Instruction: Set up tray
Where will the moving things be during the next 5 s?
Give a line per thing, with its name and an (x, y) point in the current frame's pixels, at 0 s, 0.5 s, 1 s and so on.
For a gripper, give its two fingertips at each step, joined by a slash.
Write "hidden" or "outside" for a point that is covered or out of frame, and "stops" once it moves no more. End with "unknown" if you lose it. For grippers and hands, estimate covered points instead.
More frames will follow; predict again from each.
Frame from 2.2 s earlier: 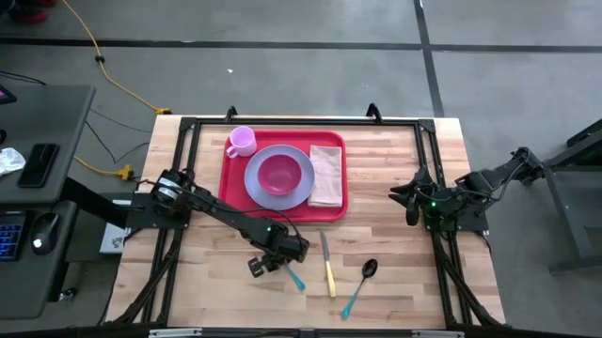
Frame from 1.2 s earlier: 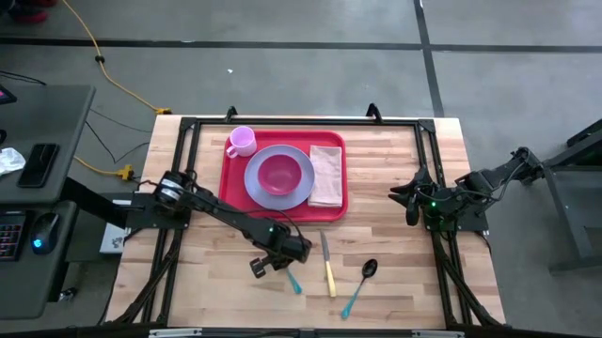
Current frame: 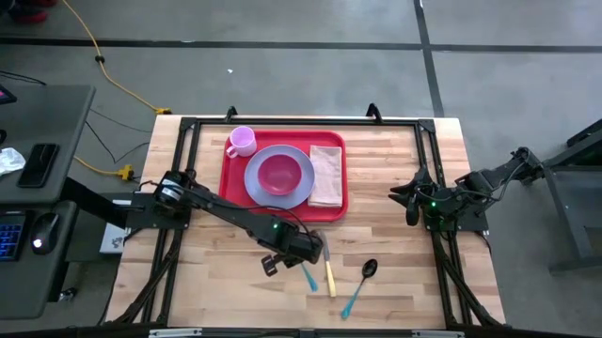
fork with teal handle: (303, 265) (316, 237) (328, 208) (330, 190) (335, 177) (332, 160) (332, 157) (333, 164) stops
robot's left gripper: (300, 261)/(301, 261) (317, 234)/(319, 234) (325, 204)/(326, 204) (327, 185)/(328, 185) (333, 174)/(335, 173) (329, 158)/(330, 157) (333, 155)/(334, 155) (332, 162)/(334, 161) (335, 164)/(336, 164) (342, 161)/(343, 161) (341, 159)/(343, 158)

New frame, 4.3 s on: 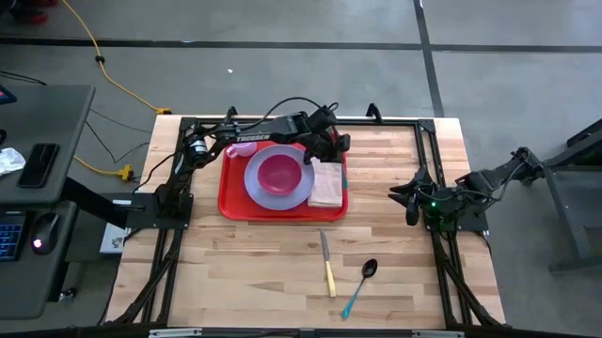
fork with teal handle: (340, 162) (337, 164) (335, 165) (331, 166) (324, 165) (326, 163) (328, 166) (327, 171) stops
robot's left gripper: (341, 162)/(343, 161) (342, 160)/(343, 160) (342, 160)/(343, 159) (329, 166)/(331, 166) (317, 159)/(319, 159) (322, 161)/(323, 161) (327, 162)/(328, 162) (326, 167)/(327, 167) (328, 172)/(329, 172) stops

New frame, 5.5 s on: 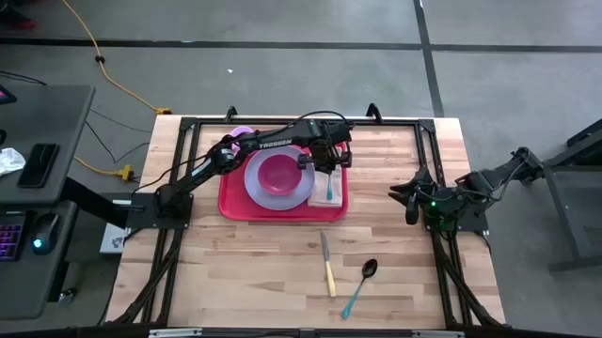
robot's left gripper: (329, 173)/(330, 173) (325, 173)/(326, 173) (323, 173)/(324, 173) (325, 172)/(326, 172) (324, 175)/(326, 174) (324, 175)/(326, 174) (320, 174)/(326, 174) (320, 174)/(328, 173) (319, 159)/(327, 158) (299, 156)/(307, 157) (293, 162)/(302, 164)

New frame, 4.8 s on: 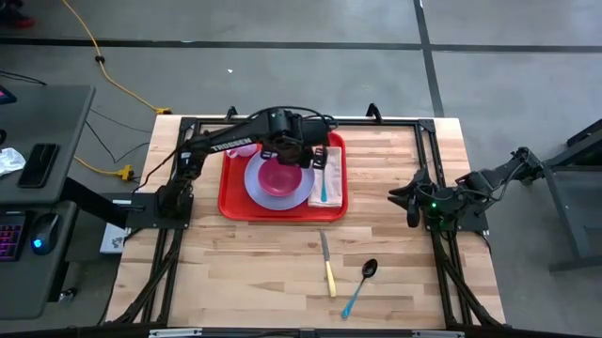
robot's left gripper: (294, 161)/(303, 163) (291, 155)/(300, 157) (277, 149)/(286, 152) (254, 165)/(262, 166) (247, 164)/(256, 167) (239, 160)/(246, 162) (240, 157)/(246, 159) (239, 149)/(245, 151) (230, 164)/(234, 167) (228, 174)/(232, 177) (226, 189)/(230, 192)

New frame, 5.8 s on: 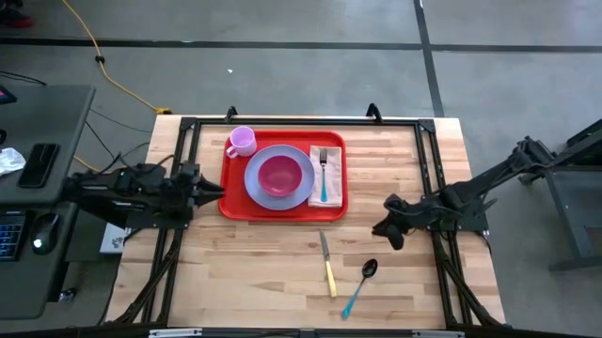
spoon with teal handle: (359, 288) (359, 288) (359, 288) (359, 288) (359, 288) (359, 288) (359, 288) (359, 288) (359, 289) (359, 289) (360, 273)
robot's left gripper: (225, 189)/(225, 195) (234, 197)/(233, 203) (236, 202)/(235, 208) stops
robot's right gripper: (371, 233)/(372, 230) (369, 253)/(370, 250) (376, 262)/(377, 258) (378, 265)/(378, 261) (374, 262)/(375, 258) (369, 265)/(370, 260) (367, 266)/(368, 262) (371, 267)/(372, 263) (371, 264)/(371, 264) (372, 264)/(372, 264) (372, 255)/(372, 255)

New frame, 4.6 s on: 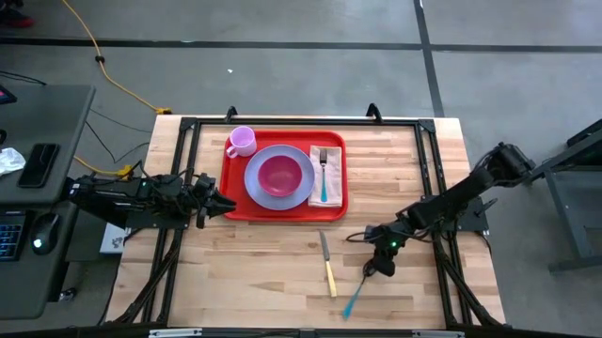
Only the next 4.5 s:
spoon with teal handle: (359, 289) (361, 269) (362, 248) (355, 213) (342, 181) (328, 166) (323, 165) stops
robot's right gripper: (372, 263)/(372, 263) (371, 252)/(371, 252) (372, 226)/(372, 226) (366, 188)/(366, 188) (353, 158)/(353, 158) (331, 140)/(331, 140) (323, 139)/(323, 139) (321, 140)/(321, 140) (323, 144)/(323, 144) (320, 146)/(320, 146)

